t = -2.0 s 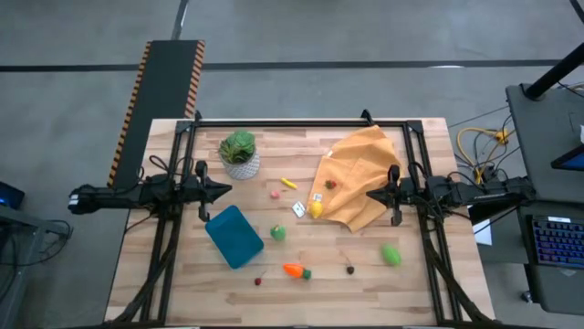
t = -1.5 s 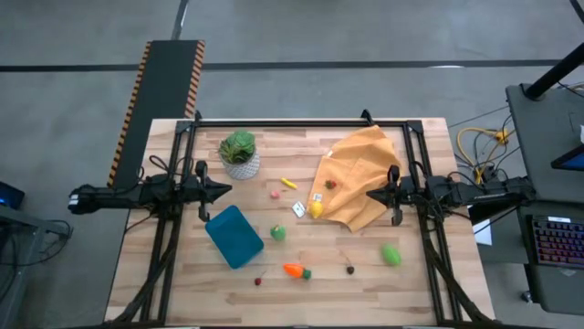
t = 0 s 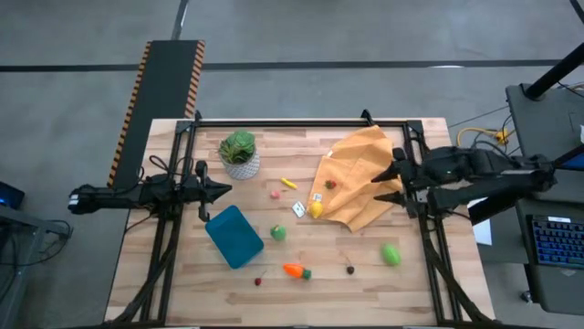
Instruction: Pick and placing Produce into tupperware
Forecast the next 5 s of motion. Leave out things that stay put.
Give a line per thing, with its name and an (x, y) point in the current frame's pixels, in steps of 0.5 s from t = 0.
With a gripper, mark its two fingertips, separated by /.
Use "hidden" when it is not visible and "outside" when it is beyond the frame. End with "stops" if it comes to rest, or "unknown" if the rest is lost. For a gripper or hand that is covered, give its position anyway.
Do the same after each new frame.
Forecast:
right gripper: (370, 181)/(373, 197) (381, 200)/(380, 217) (391, 219)/(387, 236) (401, 238)/(394, 256) (399, 242)/(388, 260) (398, 245)/(385, 262) stops

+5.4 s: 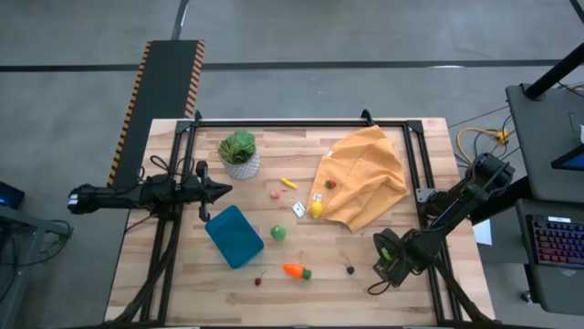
green lime: (389, 254) (389, 254) (387, 254) (375, 246) (358, 232) (357, 226) (356, 220) (348, 234) (340, 247) (333, 250) (331, 232)
right gripper: (395, 248)/(383, 261) (395, 248)/(383, 261) (394, 248)/(382, 261) (381, 240)/(368, 254) (365, 225)/(352, 239) (363, 219)/(350, 233) (361, 214)/(348, 228) (350, 225)/(342, 242) (340, 237)/(336, 256) (331, 240)/(330, 261) (330, 222)/(328, 242)

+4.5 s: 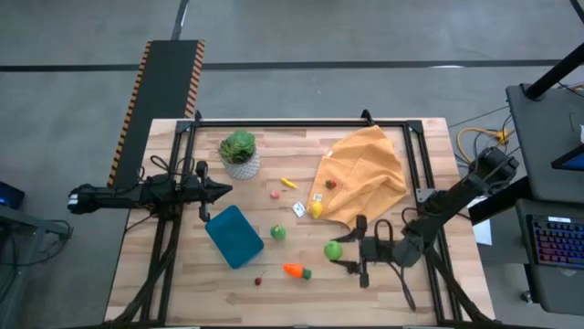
green lime: (333, 250) (331, 232) (321, 221) (297, 224) (274, 229) (252, 234) (243, 237) (242, 242) stops
right gripper: (331, 240)/(330, 261) (330, 222)/(328, 242) (319, 212)/(318, 231) (294, 215)/(296, 234) (272, 220)/(276, 239) (251, 225)/(255, 243) (243, 228)/(248, 246) (241, 233)/(247, 249) (242, 235)/(247, 252) stops

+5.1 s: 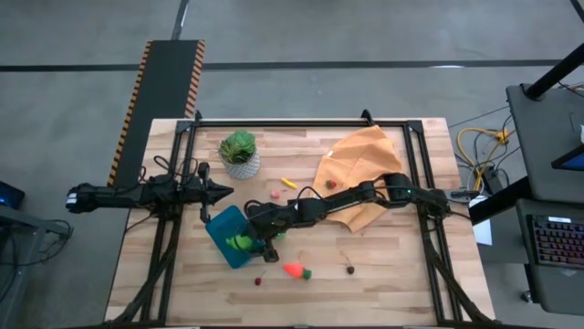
green lime: (241, 242) (238, 231) stops
right gripper: (241, 232)/(249, 255) (238, 231)/(248, 253) (266, 213)/(273, 235) (293, 195)/(298, 216) (320, 176)/(323, 197) (334, 196)/(338, 215) (349, 216)/(352, 233) (359, 239)/(360, 253) (357, 257)/(351, 269) (355, 262)/(347, 275) (353, 264)/(346, 277)

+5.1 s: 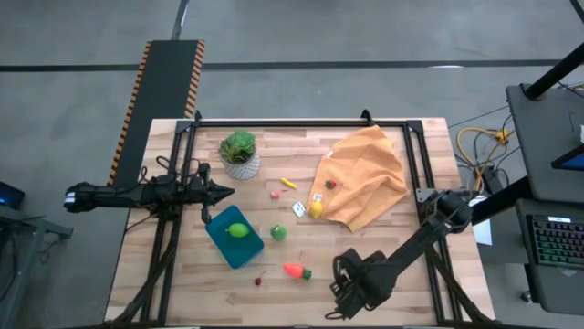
right gripper: (353, 265)/(346, 277) (353, 264)/(346, 276) (354, 264)/(347, 275) (354, 265)/(347, 275) (353, 266)/(348, 274) (353, 267)/(348, 273) (352, 267)/(348, 272) (352, 267)/(348, 272) (350, 268)/(346, 273) (346, 269)/(341, 274) (335, 263)/(332, 270)

